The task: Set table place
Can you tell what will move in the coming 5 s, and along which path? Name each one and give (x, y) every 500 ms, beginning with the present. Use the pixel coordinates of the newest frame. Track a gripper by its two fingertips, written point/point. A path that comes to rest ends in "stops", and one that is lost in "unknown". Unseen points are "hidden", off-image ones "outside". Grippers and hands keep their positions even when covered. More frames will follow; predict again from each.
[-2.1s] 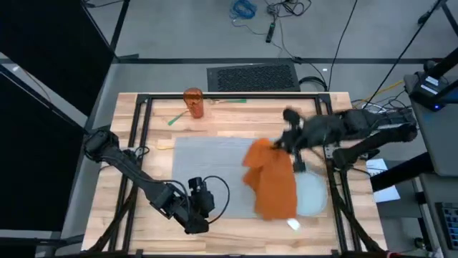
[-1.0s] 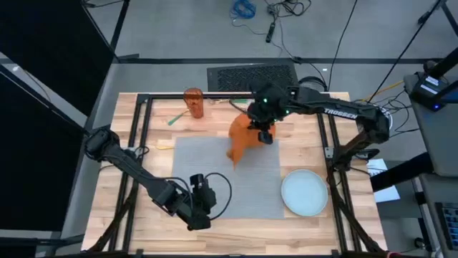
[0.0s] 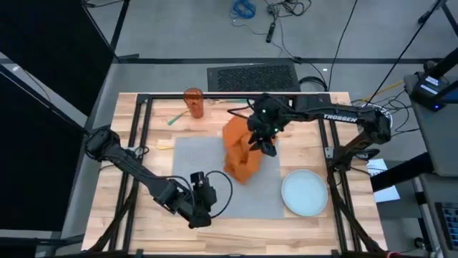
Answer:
left gripper: (208, 209)/(213, 197) (211, 203)/(215, 190) (230, 196)/(234, 181) (236, 186)/(240, 173) (241, 182)/(243, 175) (231, 175)/(232, 172) (226, 176)/(227, 173) (225, 183)/(226, 180) (224, 188)/(225, 185) stops
right gripper: (250, 150)/(248, 143) (264, 161)/(260, 150) (270, 174)/(266, 164) (271, 179)/(267, 169) (271, 181)/(266, 171) (272, 180)/(268, 170) (270, 175)/(266, 166) (264, 168)/(262, 160) (258, 162)/(257, 155) (251, 159)/(250, 151) (248, 155)/(246, 146)

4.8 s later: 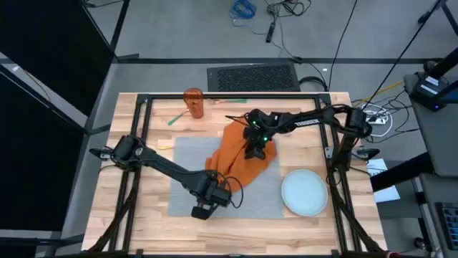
orange cloth napkin: (240, 154) (240, 154) (240, 154) (240, 154) (240, 154) (240, 154) (241, 155) (244, 160) (248, 164) (247, 168) (247, 168)
left gripper: (222, 189)/(223, 186) (222, 189)/(223, 186) (221, 189)/(223, 186) (221, 189)/(223, 186) (221, 189)/(223, 186) (222, 188)/(223, 185) (223, 186)/(224, 183) (223, 184)/(224, 181) (221, 184)/(223, 181) (216, 191)/(219, 184) (217, 182)/(220, 169)
right gripper: (246, 158)/(245, 149) (250, 150)/(249, 142) (248, 150)/(245, 145) (248, 153)/(244, 147) (247, 159)/(244, 152) (252, 165)/(251, 162) (263, 168)/(261, 166) (273, 187)/(272, 184) (283, 203)/(281, 200) (284, 208)/(283, 205) (282, 211)/(279, 207)

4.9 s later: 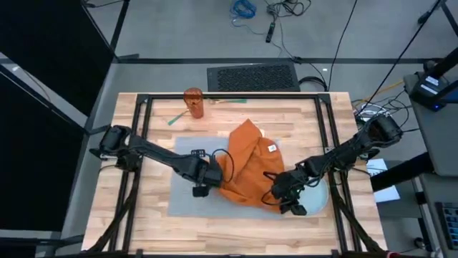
left gripper: (217, 183)/(220, 170) (217, 178)/(220, 165) (216, 175)/(219, 162) (217, 178)/(220, 164) (218, 179)/(220, 166) (218, 179)/(220, 166) (221, 166)/(223, 152) (224, 147)/(224, 133) (230, 133)/(228, 119) (239, 128)/(237, 115) (245, 126)/(242, 113)
right gripper: (282, 212)/(280, 208) (281, 209)/(278, 202) (281, 208)/(278, 199) (286, 207)/(282, 197) (292, 205)/(288, 195) (294, 196)/(289, 190) (284, 179)/(280, 170) (279, 160)/(278, 149) (274, 151)/(274, 140) (270, 149)/(270, 138) (270, 155)/(269, 144)

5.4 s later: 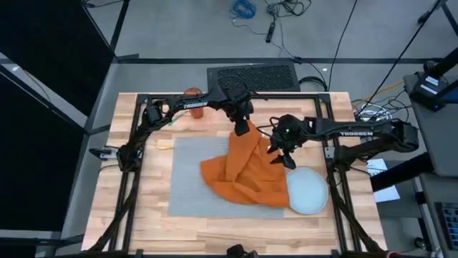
left gripper: (248, 124)/(244, 112) (248, 128)/(244, 117) (248, 131)/(244, 120) (247, 131)/(244, 120) (246, 131)/(242, 119) (246, 132)/(242, 120) (246, 132)/(243, 121) (245, 133)/(244, 121) (249, 132)/(247, 123) (251, 132)/(248, 126) (251, 132)/(249, 129)
right gripper: (270, 163)/(268, 153) (273, 167)/(269, 156) (275, 171)/(271, 159) (276, 174)/(273, 163) (278, 177)/(274, 166) (279, 178)/(275, 167) (280, 179)/(276, 168) stops

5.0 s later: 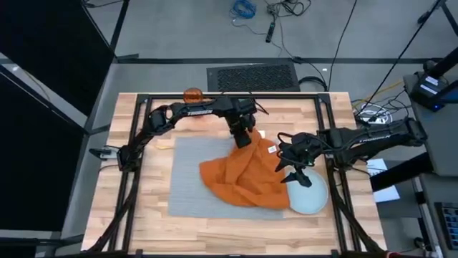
orange cloth napkin: (248, 171) (247, 171) (246, 171) (245, 171) (244, 172) (243, 173) (241, 173) (241, 173) (241, 169) (237, 147) (233, 124)
left gripper: (251, 132)/(249, 129) (246, 138)/(245, 135) (238, 132)/(236, 129) (233, 145)/(233, 142) (233, 148)/(232, 145) (233, 151)/(232, 147) (233, 153)/(232, 150) (231, 151)/(231, 148) (228, 146)/(227, 143) (214, 128)/(213, 125) (200, 113)/(199, 111)
right gripper: (281, 182)/(276, 171) (281, 182)/(276, 171) (278, 181)/(274, 171) (276, 166)/(274, 155) (272, 161)/(270, 152) (268, 156)/(267, 149) (264, 150)/(263, 145) (263, 148)/(263, 144) (264, 143)/(264, 141) (271, 129)/(271, 127) (276, 114)/(276, 112)

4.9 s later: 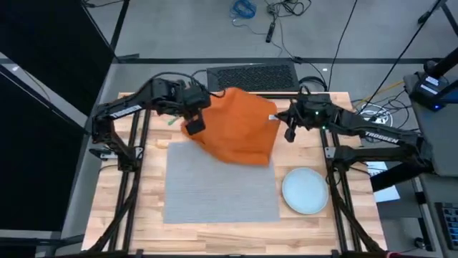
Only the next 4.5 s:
orange cloth napkin: (234, 126) (230, 114) (229, 109) (239, 95) (240, 115) (236, 133) (234, 141) (234, 147) (235, 156) (235, 166)
left gripper: (201, 115)/(200, 112) (196, 108)/(195, 105) (196, 92)/(195, 89) (198, 95)/(198, 92) (196, 119)/(196, 116) (195, 136)/(195, 133) (189, 144)/(189, 141) (188, 159)/(188, 156) (189, 171)/(189, 168) (188, 180)/(190, 170)
right gripper: (276, 117)/(276, 115) (279, 102)/(280, 100) (287, 86)/(288, 84) (291, 84)/(291, 82) (285, 106)/(286, 104) (281, 129)/(281, 127) (282, 143)/(282, 141) (286, 157)/(286, 154) (290, 173)/(289, 170) (294, 182)/(290, 174)

